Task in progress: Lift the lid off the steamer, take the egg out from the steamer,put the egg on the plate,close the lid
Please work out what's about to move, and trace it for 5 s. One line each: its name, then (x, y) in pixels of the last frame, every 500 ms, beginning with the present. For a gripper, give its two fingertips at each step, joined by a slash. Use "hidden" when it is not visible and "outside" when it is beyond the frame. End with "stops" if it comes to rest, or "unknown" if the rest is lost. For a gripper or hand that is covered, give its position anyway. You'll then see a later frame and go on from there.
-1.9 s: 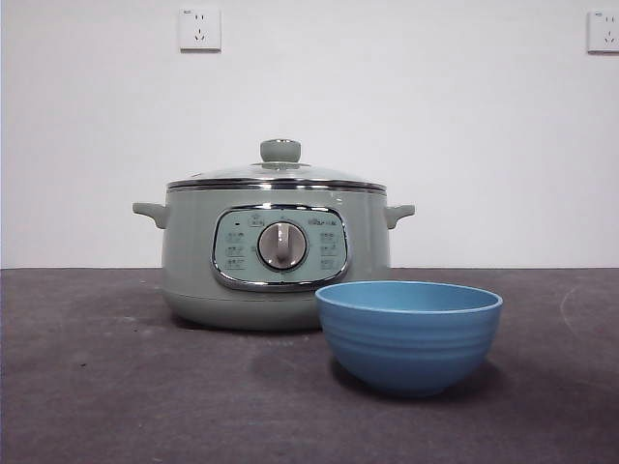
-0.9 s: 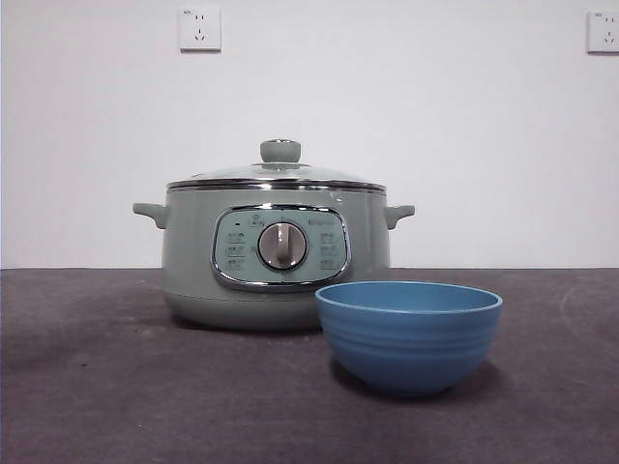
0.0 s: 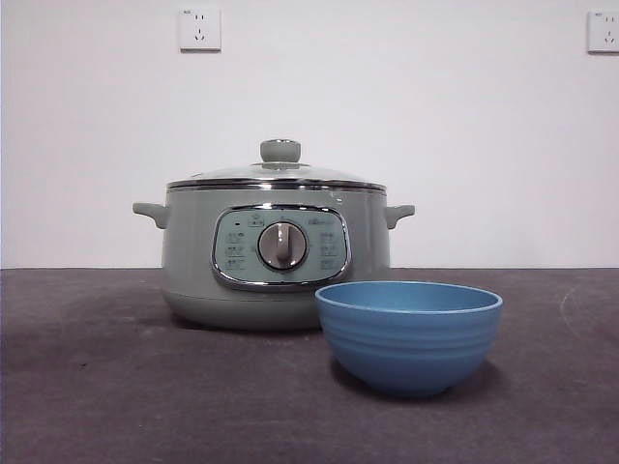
glass steamer lid with knob: (277, 169) (277, 169) (277, 169) (277, 169) (277, 169) (277, 169) (277, 169) (278, 143) (280, 98) hidden hidden
left gripper: outside outside outside (190, 15)/(248, 0) (244, 114)/(301, 94) (260, 160)/(322, 157) (267, 161)/(311, 158) (270, 130)/(305, 127) (269, 75)/(305, 73) outside outside

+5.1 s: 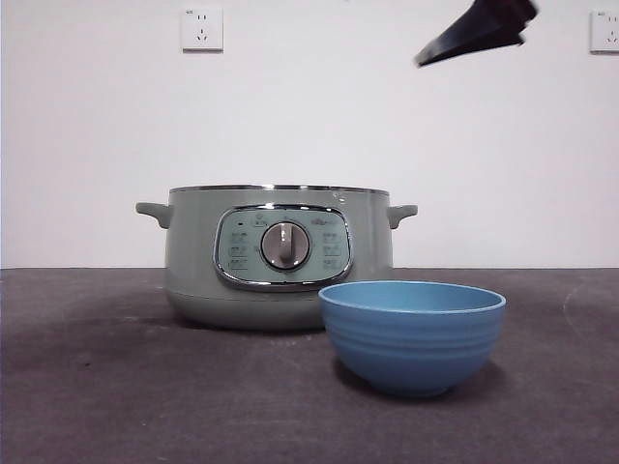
brown egg: hidden hidden hidden hidden hidden hidden (393, 24) (407, 139) (411, 284) (405, 329) hidden
right gripper: (346, 0)/(416, 64) (252, 93)/(329, 123) (241, 205)/(313, 208) (242, 240)/(307, 239) (254, 237)/(298, 237) (290, 145)/(331, 146) (364, 24)/(421, 26) (371, 140)/(434, 146) (372, 287)/(435, 290) (363, 330)/(424, 335) (351, 306)/(416, 312)

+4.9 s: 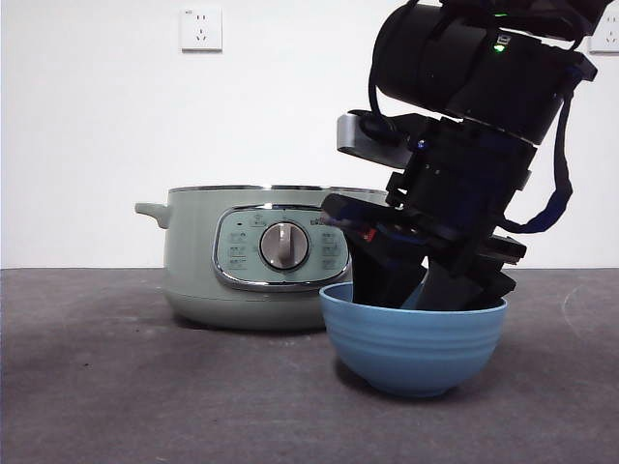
glass steamer lid with knob: hidden hidden hidden (219, 41) (260, 138) (273, 165) (276, 169) stops
left gripper: outside outside outside (213, 14)/(251, 8) (253, 126)/(287, 122) (267, 158)/(300, 155) (270, 161)/(303, 158) (265, 161)/(309, 156) (220, 84)/(276, 66) outside outside
right gripper: (355, 334)/(419, 337) (342, 238)/(408, 251) outside outside outside outside outside outside outside outside outside

